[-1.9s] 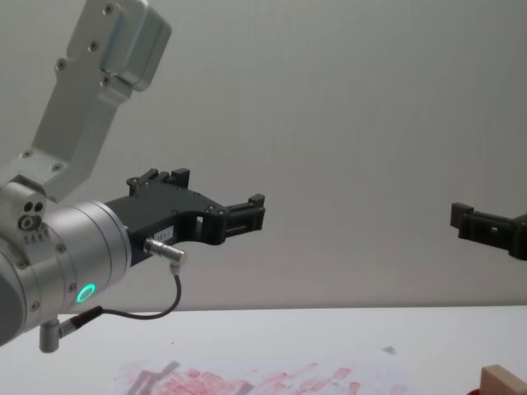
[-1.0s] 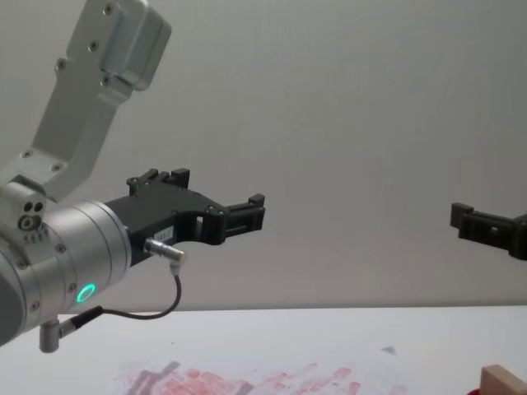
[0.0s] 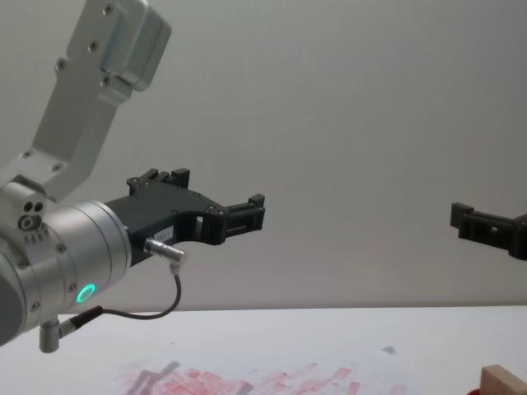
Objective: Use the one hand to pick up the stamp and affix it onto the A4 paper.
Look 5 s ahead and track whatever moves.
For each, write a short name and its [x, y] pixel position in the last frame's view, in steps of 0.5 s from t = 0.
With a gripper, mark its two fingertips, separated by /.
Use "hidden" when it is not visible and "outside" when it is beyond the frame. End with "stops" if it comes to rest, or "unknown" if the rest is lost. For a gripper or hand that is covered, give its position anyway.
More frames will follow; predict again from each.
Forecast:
robot's right gripper: [448, 219]/[521, 205] [448, 219]/[521, 205] [448, 218]/[521, 205] [448, 218]/[521, 205] [448, 218]/[521, 205] [448, 219]/[521, 205] [448, 218]/[521, 205] [448, 218]/[521, 205] [448, 218]/[521, 205] [448, 218]/[521, 205] [460, 225]/outside

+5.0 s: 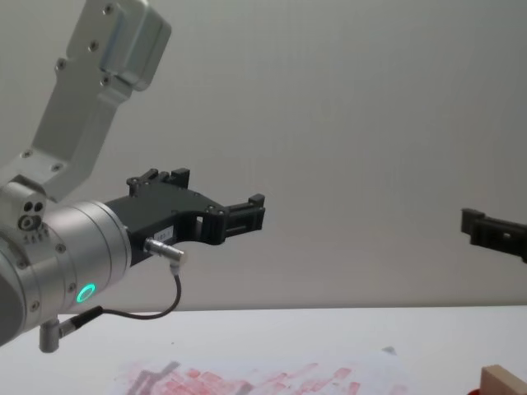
wooden stamp: [504, 389] [504, 389] [504, 389] [504, 389] [504, 389] [504, 389] [501, 391] [491, 380] [453, 349] [398, 347] [349, 370]
robot's right gripper: [460, 225]/outside [496, 257]/outside [510, 317]/outside [482, 355]/outside [464, 382]/outside [465, 391]/[520, 383] [480, 392]/[504, 388] [481, 383]/[496, 380] [438, 336]/[452, 331] [378, 328]/[390, 321] [332, 377]/[342, 369]

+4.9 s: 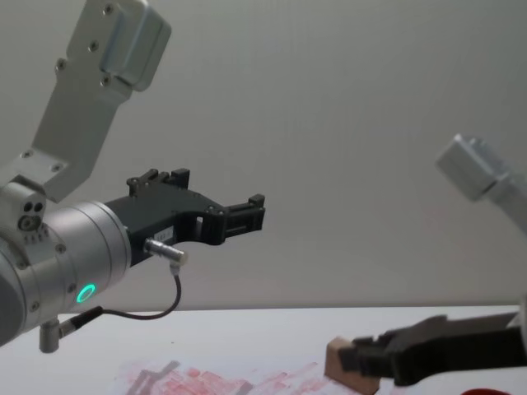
wooden stamp: [352, 366] [333, 386] [326, 392] [333, 364] [365, 304] [430, 299] [481, 347] [496, 375] [500, 390] [491, 385] [488, 384]
robot's right gripper: [337, 367]/[348, 359] outside outside [321, 379]/[330, 369] [349, 301]/[358, 292] [412, 291]/[424, 283] [471, 353]/[484, 346] [489, 393]/[503, 387] outside/[503, 393] [473, 390]/[489, 380] [453, 393]/[495, 367]

